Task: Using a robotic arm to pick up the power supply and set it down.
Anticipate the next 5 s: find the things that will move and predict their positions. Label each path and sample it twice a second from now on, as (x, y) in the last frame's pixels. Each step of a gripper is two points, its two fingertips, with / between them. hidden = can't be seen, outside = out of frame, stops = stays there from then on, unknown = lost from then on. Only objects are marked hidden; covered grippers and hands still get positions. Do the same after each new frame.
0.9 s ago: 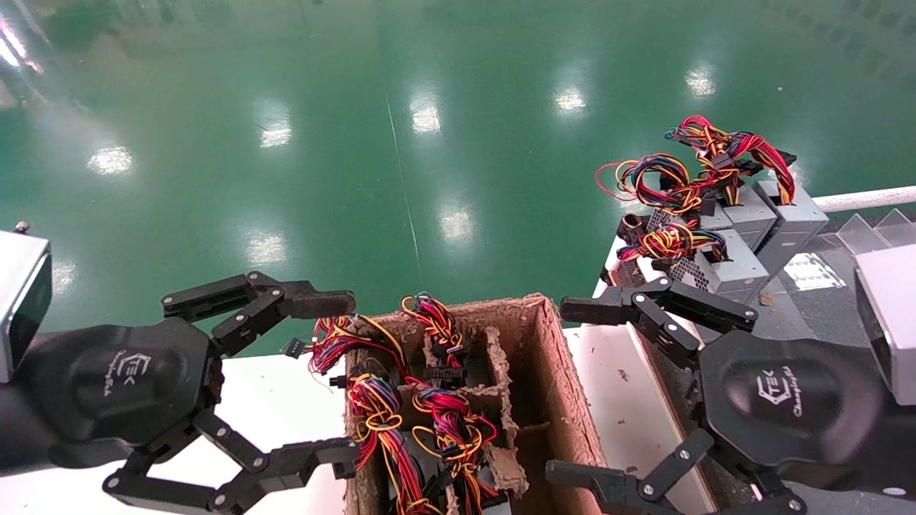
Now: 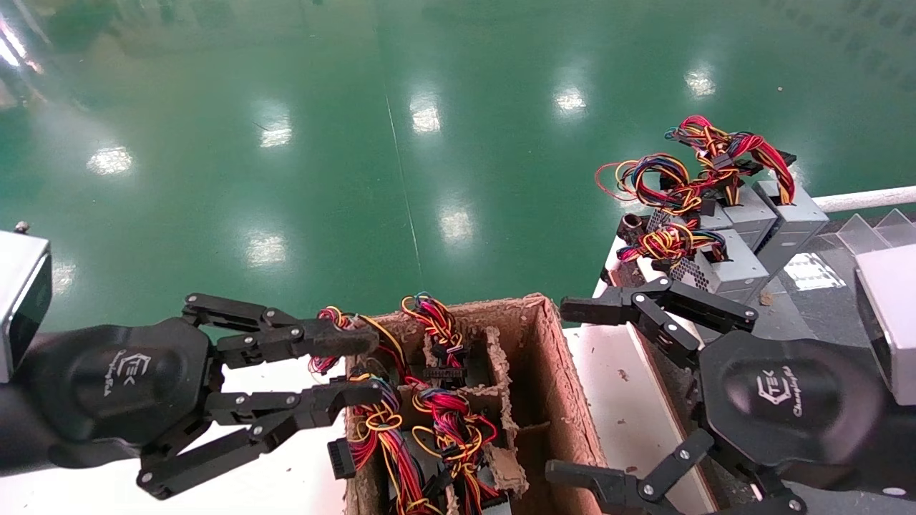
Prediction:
grey power supply with coloured cables: (474, 494) (474, 494) (474, 494) (474, 494) (474, 494) (473, 494) (472, 493) (469, 489) (467, 486) (499, 437) (569, 364)
robot's left gripper: (378, 402)/(374, 336) (381, 376)/(380, 359) (381, 373)/(381, 361) (379, 395)/(376, 341) (368, 432)/(363, 314) (356, 454)/(351, 301) stops
robot's right gripper: (580, 475)/(582, 348) (580, 475)/(582, 348) (574, 470)/(579, 351) (525, 500)/(536, 411) outside/(502, 478) outside/(485, 480) (459, 509)/(473, 467) (456, 488)/(461, 473) (461, 459)/(464, 452) (497, 381)/(499, 375) (588, 254)/(591, 247)

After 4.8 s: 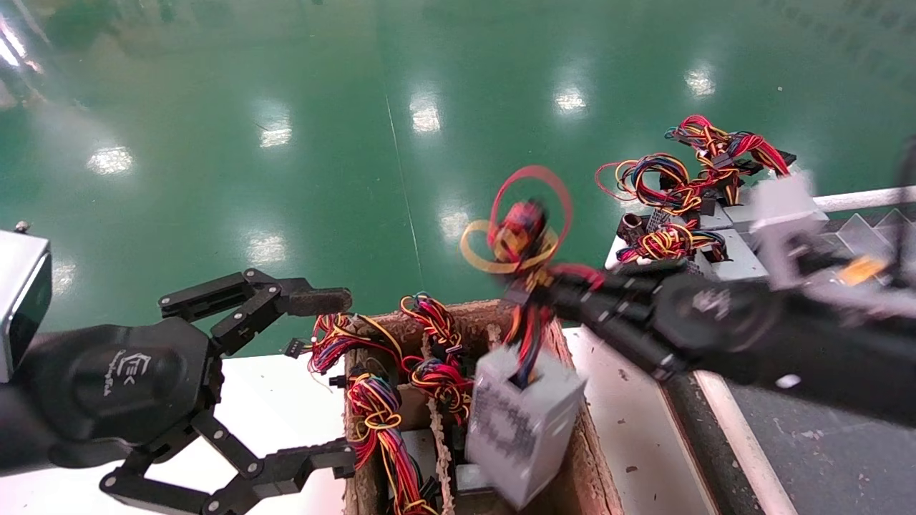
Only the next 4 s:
grey power supply with coloured cables: (524, 401) (637, 310) (750, 218) (778, 216) (785, 235) (787, 253) (771, 262) stops
robot's right gripper: (544, 308)/(547, 302) (675, 174)/(679, 168) (898, 49)/(904, 43) outside outside (842, 169)/(846, 166) (808, 194)/(816, 190) (803, 185)/(827, 169) (758, 195)/(794, 160)

